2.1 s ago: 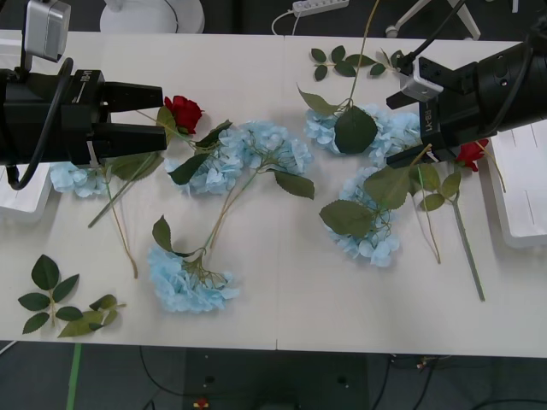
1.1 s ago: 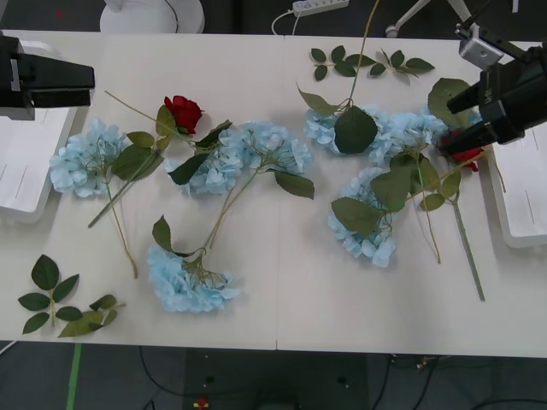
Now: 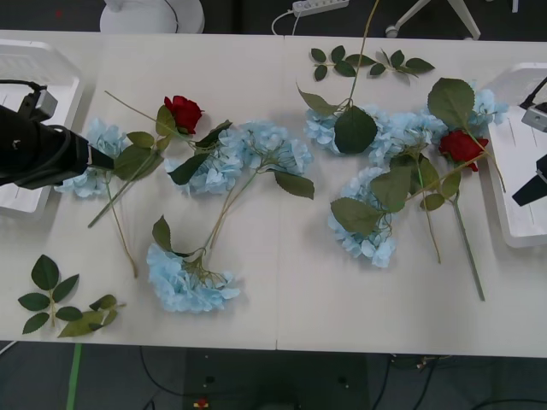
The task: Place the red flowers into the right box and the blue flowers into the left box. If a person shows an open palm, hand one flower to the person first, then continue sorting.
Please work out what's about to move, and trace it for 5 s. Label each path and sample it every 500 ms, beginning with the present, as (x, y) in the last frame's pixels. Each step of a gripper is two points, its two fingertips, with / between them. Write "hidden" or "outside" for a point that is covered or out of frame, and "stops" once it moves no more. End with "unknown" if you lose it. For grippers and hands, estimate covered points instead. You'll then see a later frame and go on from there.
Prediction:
blue hydrangea: (101, 169) (101, 169) (101, 169) (101, 169) (101, 169) (101, 169) (104, 167) (102, 144) (49, 71) (8, 67) (20, 123)
blue hydrangea: (468, 114) (468, 114) (468, 114) (468, 114) (467, 113) (467, 113) (468, 112) (469, 110) (470, 110) (449, 119) (416, 115)
red rose: (453, 181) (453, 181) (453, 181) (453, 181) (453, 181) (453, 181) (453, 182) (454, 181) (457, 180) (437, 189) (416, 193)
blue hydrangea: (344, 118) (344, 118) (344, 118) (344, 118) (344, 118) (344, 118) (344, 118) (344, 118) (344, 118) (342, 117) (334, 110)
blue hydrangea: (408, 154) (408, 154) (408, 154) (408, 154) (408, 154) (408, 154) (408, 154) (408, 154) (407, 154) (399, 156) (374, 163)
robot's left gripper: (109, 166)/(65, 180) (120, 191)/(76, 201) (137, 207)/(94, 217) (144, 214)/(102, 225) (148, 216)/(107, 227) (143, 210)/(108, 216) (125, 207)/(125, 208) (115, 199)/(114, 199) (27, 103)/(27, 102) outside outside
robot's right gripper: (520, 199)/outside (479, 212)/(512, 195) (458, 210)/(492, 193) (444, 206)/(479, 193) (441, 211)/(476, 198) (440, 215)/(476, 203) (439, 218)/(475, 206) (450, 208)/(465, 202) (458, 203)/(461, 202) (430, 222)/(432, 221) (419, 217)/(420, 217)

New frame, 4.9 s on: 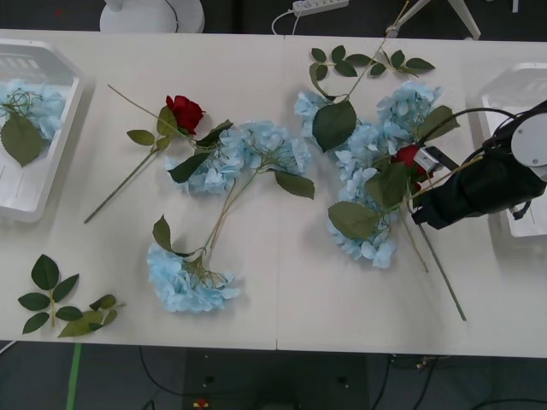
blue hydrangea: (21, 121) (15, 130) (14, 132) (14, 132) (14, 132) (14, 132) (14, 132) (14, 132) (14, 132) (14, 132) hidden
red rose: (162, 137) (162, 137) (162, 137) (162, 137) (162, 137) (162, 137) (162, 135) (161, 131) (153, 103) (130, 30) (195, 4)
blue hydrangea: (417, 119) (413, 102) (442, 102) (449, 133) (451, 149) (451, 151) (451, 151) (449, 151) (446, 150) (443, 148) (441, 147)
red rose: (414, 196) (426, 185) (430, 187) (425, 194) (423, 196) (423, 196) (423, 196) (423, 196) (423, 195) stops
blue hydrangea: (331, 112) (348, 101) (352, 99) stops
robot's left gripper: outside (19, 115)/outside (83, 125)/(36, 114) (122, 161)/(84, 143) (134, 205)/(100, 186) (146, 198)/(112, 181) (145, 183)/(134, 176) (140, 175)/(138, 175) (135, 153)/(133, 152) (141, 87)/(140, 86) (213, 43)/(212, 43)
robot's right gripper: (416, 219)/(417, 218) (438, 206)/(438, 206) (447, 201)/(449, 199) (436, 217)/(462, 195) (475, 205)/(499, 184) (485, 165)/(527, 164) (441, 183)/(482, 190) (433, 182)/(473, 188) (419, 186)/(459, 193) (416, 183)/(455, 191) (421, 187)/(445, 190)

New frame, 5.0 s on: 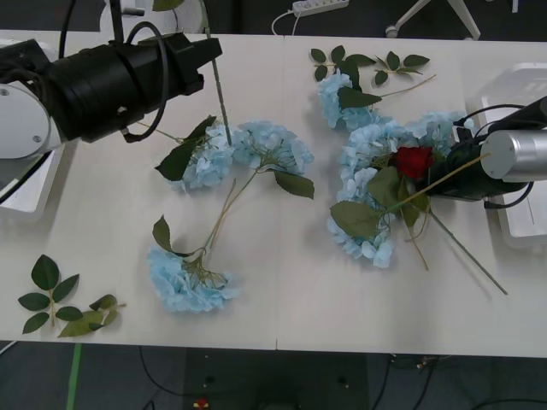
red rose: (195, 4) (289, 3) (316, 3) stops
robot's left gripper: (213, 43)/(212, 43) (309, 32)/(307, 33) (338, 28)/(336, 28) stops
robot's right gripper: (421, 187)/(445, 190) (431, 191)/(431, 191) (436, 189)/(437, 189) (446, 185)/(447, 185) (439, 193)/(461, 187) (455, 199)/(483, 186) (460, 149)/(476, 134) (433, 120)/(446, 106) (391, 119)/(404, 106) (338, 126)/(355, 112) (333, 122)/(337, 119)

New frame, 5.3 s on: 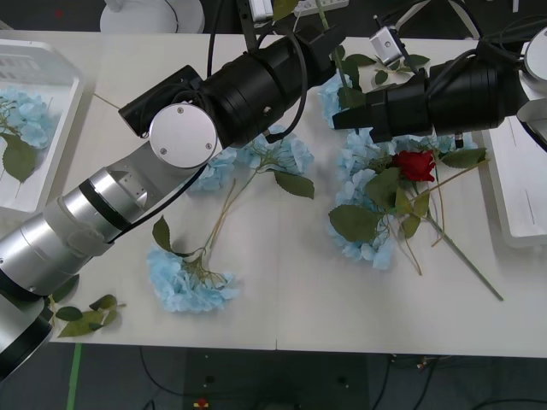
red rose: (315, 3) (320, 3) (362, 31) (475, 55) hidden hidden hidden (544, 121) (544, 121) (544, 121) hidden
robot's left gripper: (340, 28)/(332, 31) (358, 20)/(318, 37) (361, 23)/(320, 40) outside/(230, 2) (152, 93)/(137, 102) (163, 123)/(135, 140) (141, 125)/(110, 85) (143, 133)/(145, 83) (131, 123)/(150, 83) (155, 146)/(172, 111) (165, 133)/(166, 131)
robot's right gripper: (335, 120)/(336, 119) (335, 119)/(336, 118) (390, 144)/(391, 143) outside outside outside outside outside outside (510, 168)/outside (444, 170)/(488, 166)

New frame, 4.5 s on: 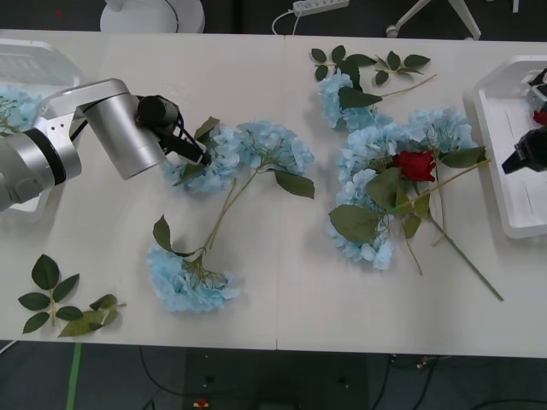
blue hydrangea: (197, 155) (199, 153) (187, 130) (130, 43) hidden hidden (2, 124) (2, 120) hidden (2, 120) (2, 120)
blue hydrangea: (443, 144) (442, 144) (441, 144) (439, 144) (438, 144) (438, 144) (438, 146) (469, 117) (474, 39) (417, 6) (317, 2)
robot's left gripper: (155, 146)/(172, 111) (165, 133)/(166, 131) (167, 133)/(167, 132) (56, 56)/(55, 56) outside outside outside outside (39, 128)/outside (148, 149)/(99, 156) (129, 184)/(81, 187)
robot's right gripper: (510, 168)/outside (444, 170)/(488, 166) (443, 175)/(487, 168) (426, 183)/(468, 177) (420, 184)/(461, 178) (430, 187)/(446, 185) (438, 189)/(438, 189) (466, 167)/(467, 167) (487, 90)/(487, 90) (420, 22)/(420, 22) (305, 36)/(305, 36)

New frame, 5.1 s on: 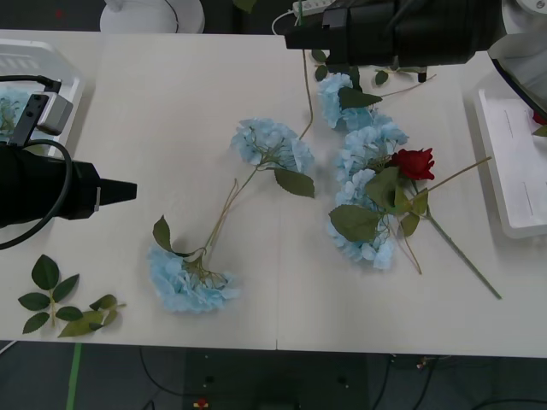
blue hydrangea: (295, 2) (270, 2) (255, 2) (255, 2) (256, 2) (256, 2) (256, 2) (212, 14) (128, 14) (41, 2) hidden
robot's left gripper: (130, 189)/(85, 182) (192, 154)/(170, 153) (235, 128)/(207, 130) (286, 105)/(254, 111) (315, 90)/(281, 100) (313, 97)/(304, 100) (308, 93)/(308, 93) (306, 89)/(305, 89) (236, 71)/(236, 71) (39, 43)/(39, 43) outside
robot's right gripper: (289, 35)/(289, 35) (246, 38)/(246, 38) (248, 39)/(248, 39) (249, 40)/(249, 40) (250, 41)/(251, 41) (252, 42)/(252, 42) (251, 41)/(253, 40) (241, 50)/(264, 32) (299, 89)/(318, 76) (436, 148)/(461, 126) (454, 167)/(490, 139)

